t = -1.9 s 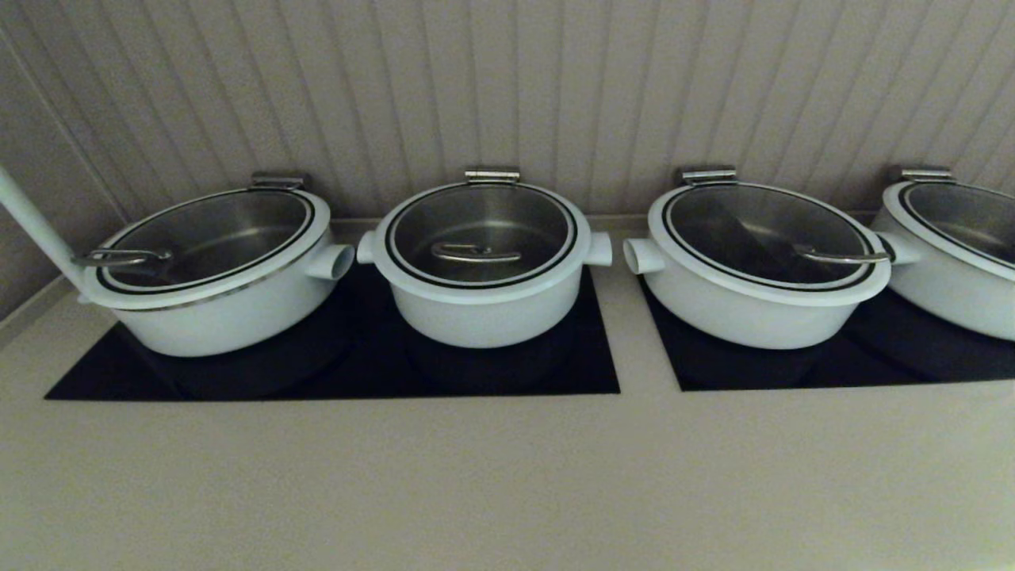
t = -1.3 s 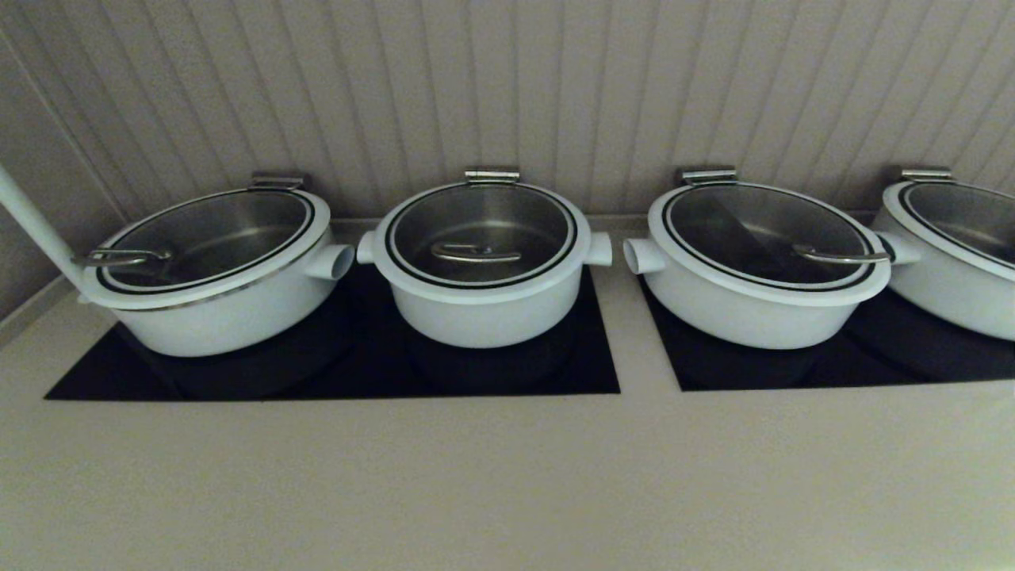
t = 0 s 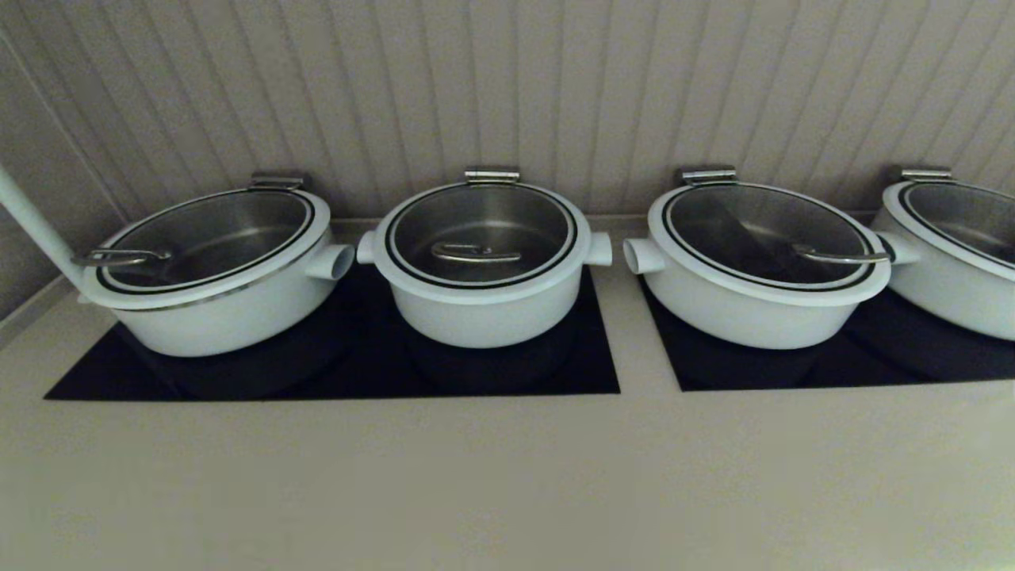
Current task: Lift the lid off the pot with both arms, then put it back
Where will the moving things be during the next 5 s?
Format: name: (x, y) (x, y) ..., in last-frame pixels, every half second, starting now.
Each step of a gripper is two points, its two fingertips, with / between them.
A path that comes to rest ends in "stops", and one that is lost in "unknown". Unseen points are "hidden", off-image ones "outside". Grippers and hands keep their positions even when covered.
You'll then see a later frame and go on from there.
robot's left gripper: outside outside outside outside (93, 370)/(95, 374) (235, 363)/(238, 366) (324, 366)/(326, 368) (386, 334)/(388, 336) (428, 305)/(429, 307) (443, 295)/(444, 296) (452, 283)/(454, 284)

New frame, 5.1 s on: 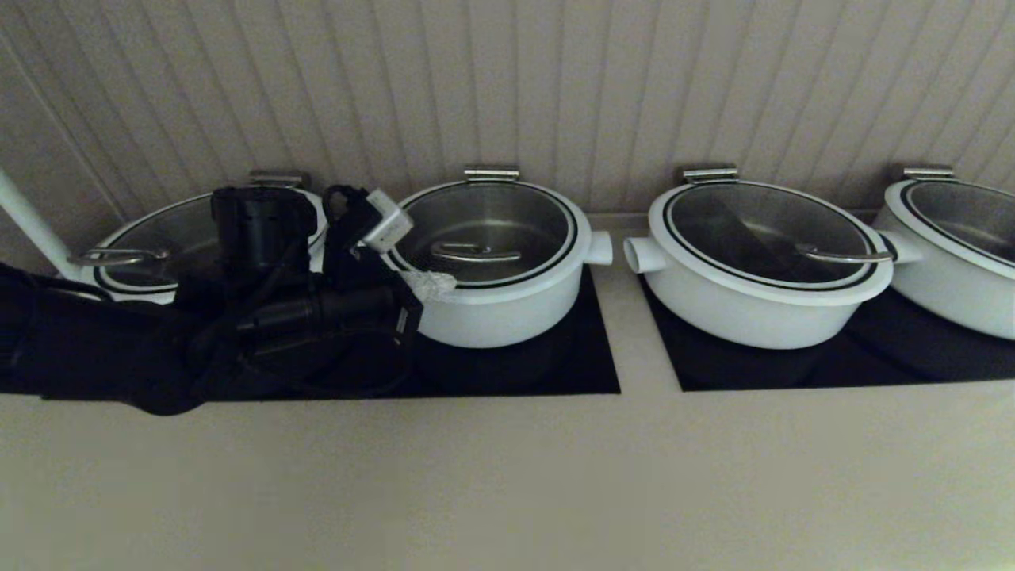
glass pot lid with white rim: (482, 236) (482, 236) (482, 236) (482, 235) (482, 229) (481, 219) (481, 215) stops
robot's left gripper: (455, 279)/(456, 280) (470, 271)/(471, 272) (474, 269)/(475, 270) (472, 258)/(474, 259) (472, 239)/(474, 240) (473, 213)/(475, 214) (475, 199)/(477, 200) (476, 193)/(478, 194) stops
robot's right gripper: outside outside outside outside outside outside outside outside outside outside (894, 424)/(897, 422)

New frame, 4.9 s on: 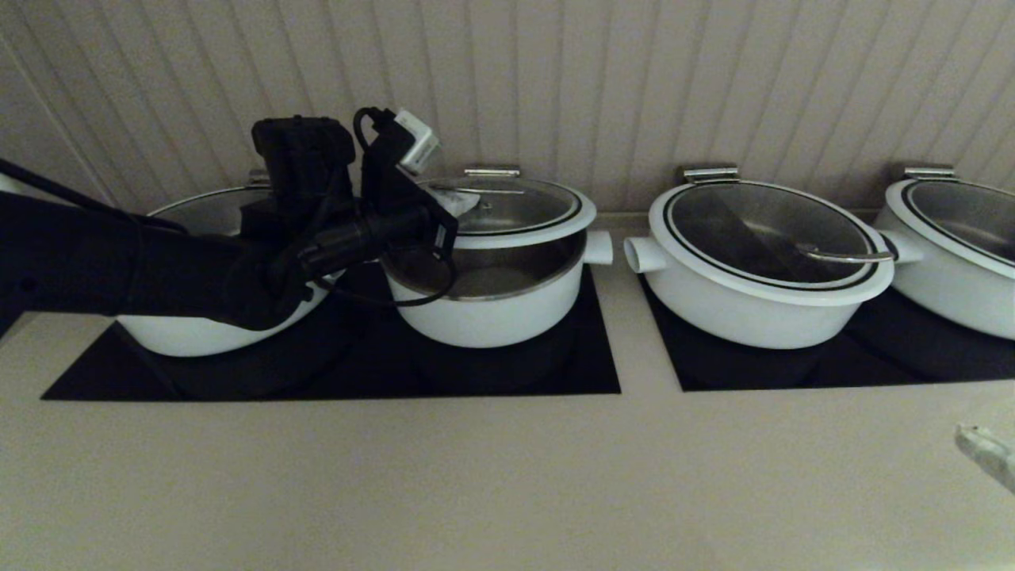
robot's right gripper: (943, 432)/(946, 430) (798, 421)/(800, 418) (715, 371)/(716, 369) (662, 328)/(664, 326) (628, 296)/(629, 294) (591, 290)/(592, 288) (582, 271)/(584, 269) (563, 259)/(565, 257) (557, 243)/(559, 241) (550, 237)/(552, 235) (548, 223)/(549, 222)

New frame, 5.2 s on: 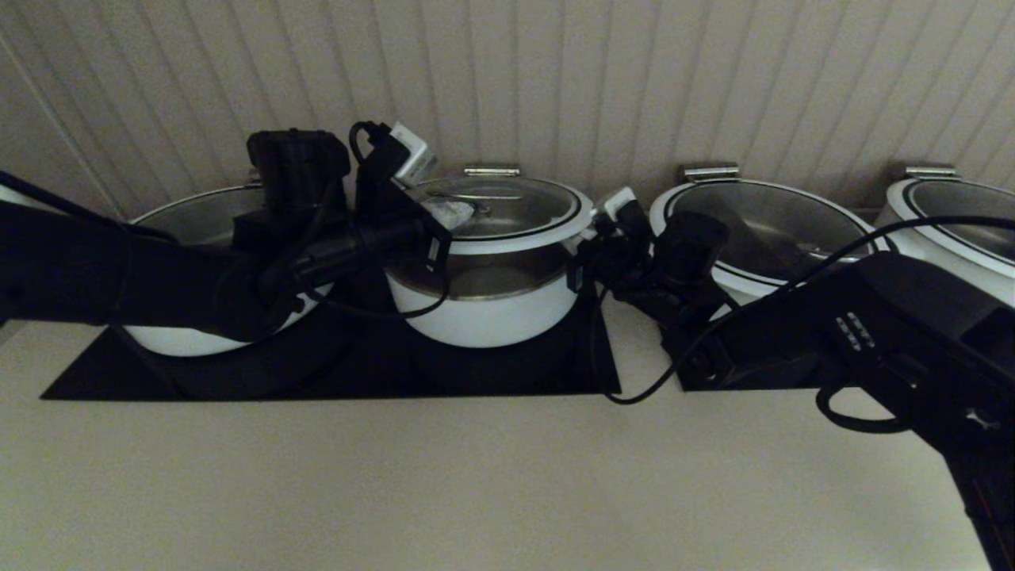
robot's left gripper: (469, 206)/(471, 207) (448, 207)/(450, 209) (407, 230)/(409, 231) (385, 269)/(387, 270) (397, 294)/(399, 295) (422, 271)/(424, 273) (432, 251)/(434, 252) (436, 249)/(437, 251) (437, 244)/(439, 245) (437, 236)/(439, 238) (437, 234)/(439, 236)
robot's right gripper: (547, 223)/(549, 222) (547, 225)/(549, 223) (548, 225)/(549, 224) (548, 225)/(549, 223) (548, 224)/(549, 223) (548, 225)/(549, 223) (548, 224)/(550, 223) (547, 224)/(549, 223) (551, 234)/(553, 233) (585, 272)/(587, 270) (708, 277)/(710, 276)

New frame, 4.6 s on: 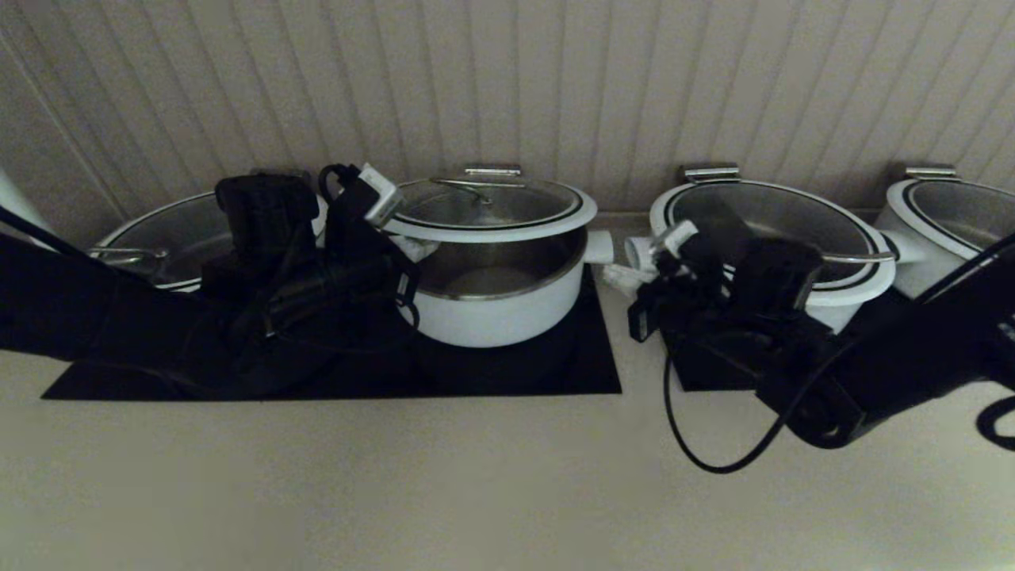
glass pot lid with white rim: (481, 208) (481, 208) (481, 208) (481, 206) (481, 204) (481, 202) (481, 201) (481, 200) (481, 198) (480, 194) (479, 186)
robot's left gripper: (437, 235)/(439, 236) (437, 235)/(438, 236) (437, 235)/(439, 236) (436, 232)/(438, 234) (435, 227)/(436, 229) (434, 225)/(436, 227) (434, 225)/(436, 227) (429, 222)/(431, 223) (428, 219)/(430, 220) (428, 214)/(430, 215) (430, 201)/(432, 202)
robot's right gripper: (600, 272)/(602, 270) (756, 285)/(759, 283) (1002, 463)/(1005, 461) outside outside outside stops

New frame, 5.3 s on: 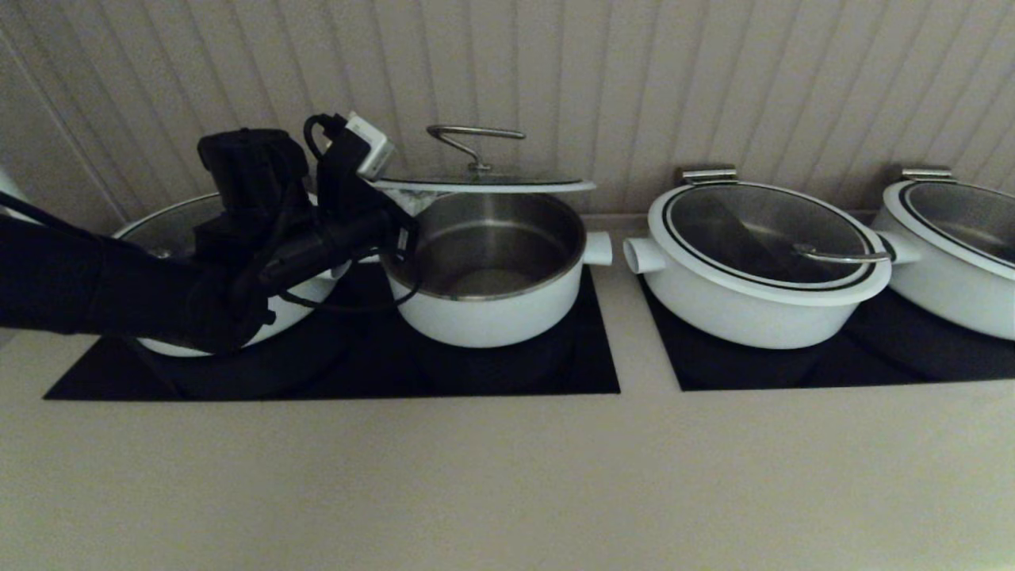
glass pot lid with white rim: (479, 179) (479, 161) (477, 151) (477, 132) (477, 114) stops
robot's left gripper: (431, 188)/(433, 189) (431, 156)/(433, 157) (424, 140)/(426, 142) (413, 106)/(415, 107) (413, 84)/(415, 85) (410, 53)/(412, 54) (409, 57)/(411, 58) (364, 79)/(366, 80) (327, 36)/(329, 37) outside (371, 29)/(373, 30)

